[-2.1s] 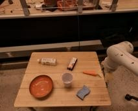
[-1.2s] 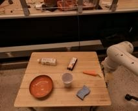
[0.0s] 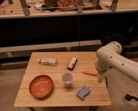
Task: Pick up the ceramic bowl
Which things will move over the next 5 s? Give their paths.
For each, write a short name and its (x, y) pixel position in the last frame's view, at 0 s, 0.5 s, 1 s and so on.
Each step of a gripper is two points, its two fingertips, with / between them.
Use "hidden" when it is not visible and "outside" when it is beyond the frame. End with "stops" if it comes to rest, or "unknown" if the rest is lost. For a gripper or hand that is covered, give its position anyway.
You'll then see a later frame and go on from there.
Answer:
robot's right gripper: (100, 80)/(96, 64) (96, 81)/(91, 65) (90, 81)/(84, 65) (85, 81)/(77, 66) (83, 81)/(73, 66) (80, 81)/(69, 68) (77, 81)/(65, 68) (74, 81)/(62, 69) (72, 80)/(58, 69) (69, 79)/(55, 70) (68, 78)/(53, 70)

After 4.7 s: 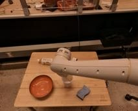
robot's right gripper: (69, 79)/(55, 70) (67, 78)/(53, 70) (66, 78)/(51, 71) (65, 77)/(49, 72) (64, 77)/(48, 73) (63, 77)/(47, 74) (62, 77)/(46, 75) (62, 76)/(46, 76) (62, 76)/(46, 77) (61, 76)/(45, 77) (60, 75)/(45, 78)

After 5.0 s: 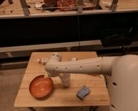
white cup: (65, 79) (63, 79) (66, 77) (69, 75) (69, 73) (69, 73) (69, 73) (69, 75) (70, 79) (71, 82) (73, 86)
robot's right gripper: (60, 75)/(45, 78) (59, 76)/(44, 79) (57, 76)/(43, 81) (57, 76)/(43, 81) (56, 77)/(42, 82) (56, 77)/(42, 82) (56, 77)/(42, 82) (56, 77)/(42, 82) (56, 77)/(42, 83) (55, 78)/(44, 82) (51, 80)/(48, 81)

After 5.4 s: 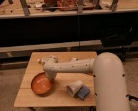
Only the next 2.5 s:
orange ceramic bowl: (42, 84) (43, 82) (44, 80) (45, 79) (47, 78) (49, 77)
robot's right gripper: (50, 79)/(49, 80) (51, 77)/(50, 78) (52, 75)/(51, 75) (53, 73)/(52, 73) (54, 72)/(53, 72) (56, 71)/(54, 71)

